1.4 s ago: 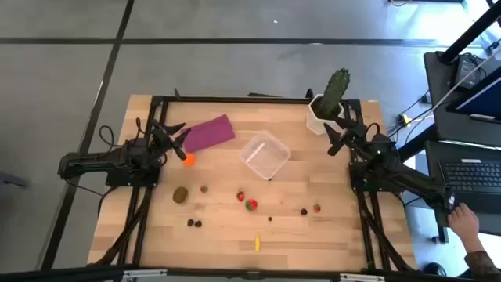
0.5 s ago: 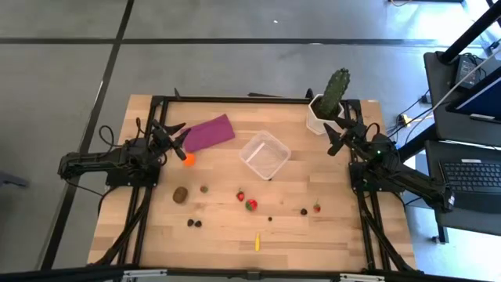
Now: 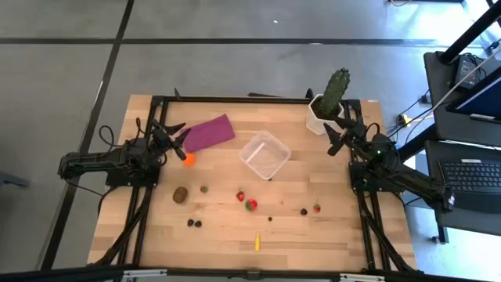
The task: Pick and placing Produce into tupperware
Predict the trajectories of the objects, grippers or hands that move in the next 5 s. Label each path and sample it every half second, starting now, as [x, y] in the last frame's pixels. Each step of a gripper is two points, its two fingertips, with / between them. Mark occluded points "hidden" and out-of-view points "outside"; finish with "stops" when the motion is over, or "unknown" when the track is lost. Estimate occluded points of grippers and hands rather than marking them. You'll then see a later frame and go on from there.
robot's right gripper: [325, 123]/[332, 115] [325, 123]/[332, 115] [325, 123]/[332, 115] [325, 123]/[332, 115] [324, 130]/[330, 119] [320, 126]/[324, 113] [308, 150]/[311, 138] [314, 178]/[323, 170] [317, 201]/[327, 194] [315, 213]/[323, 206] [313, 213]/[322, 207]

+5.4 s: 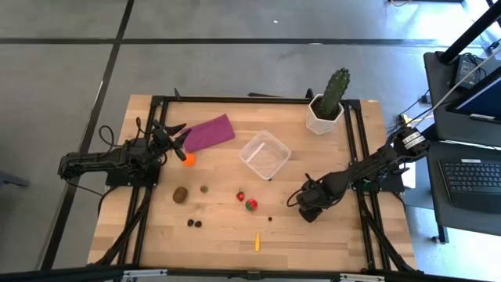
robot's right gripper: [318, 211]/[322, 208] [308, 202]/[311, 198] [272, 158]/[273, 153] [259, 151]/[259, 145] [262, 159]/[263, 154] [263, 161]/[264, 155] [262, 161]/[265, 152] [274, 146]/[278, 135] [284, 171]/[290, 161] [282, 185]/[288, 175] [270, 187]/[277, 178]

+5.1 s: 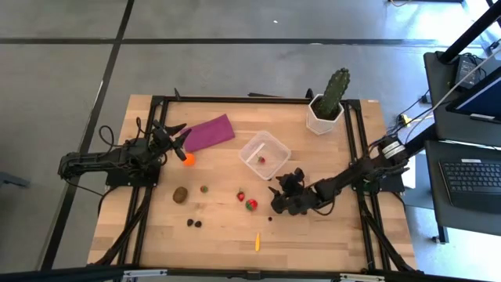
robot's right gripper: [268, 187]/[275, 178] [268, 183]/[275, 175] [268, 180]/[274, 173] [268, 179]/[273, 174] [269, 178]/[272, 174] [270, 181]/[272, 179] [274, 197]/[274, 196] [264, 148]/[265, 146] [266, 154]/[267, 153] [270, 159]/[271, 158] [269, 160]/[272, 156]

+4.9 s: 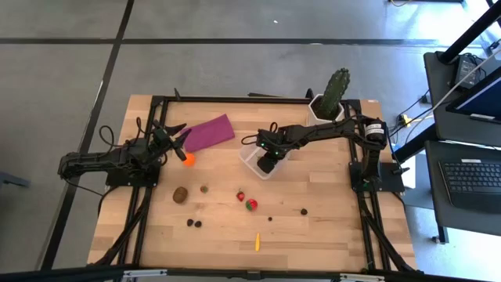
blackberry: [304, 211] [304, 211] [304, 211] [304, 211] [304, 211] [304, 211] hidden hidden hidden [272, 150] hidden
robot's right gripper: [269, 159]/[272, 156] [263, 151]/[267, 145] [291, 168]/[293, 159] [313, 204]/[314, 195] [307, 216]/[307, 207] [304, 216]/[305, 207] [303, 216]/[304, 207] [303, 214]/[303, 209] [303, 214]/[303, 209] [284, 190]/[284, 185] [268, 123]/[270, 118]

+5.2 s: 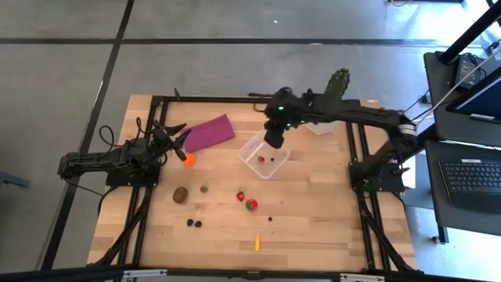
robot's right gripper: [266, 129]/[268, 124] [264, 147]/[266, 142] [268, 151]/[270, 146] [267, 156]/[269, 152] [267, 157]/[270, 151] [260, 154]/[265, 144] [260, 164]/[258, 150] [269, 205]/[263, 191] [267, 225]/[263, 211] [271, 223]/[269, 210] [268, 227]/[266, 214]

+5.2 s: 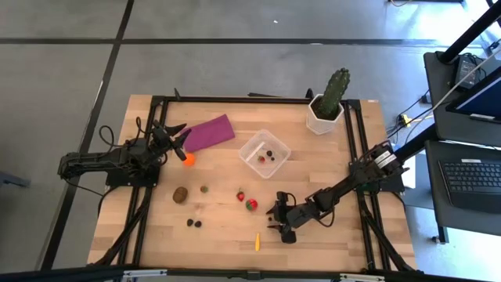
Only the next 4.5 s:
dark blueberry: [270, 219] [270, 219] [270, 219] [269, 214] [269, 190] [274, 125] hidden hidden hidden hidden
robot's right gripper: [268, 226]/[266, 214] [269, 223]/[268, 216] [271, 224]/[271, 217] [271, 222]/[271, 219] [264, 195]/[264, 192] [272, 121]/[273, 119] [262, 137]/[263, 135] [262, 149]/[263, 147] stops

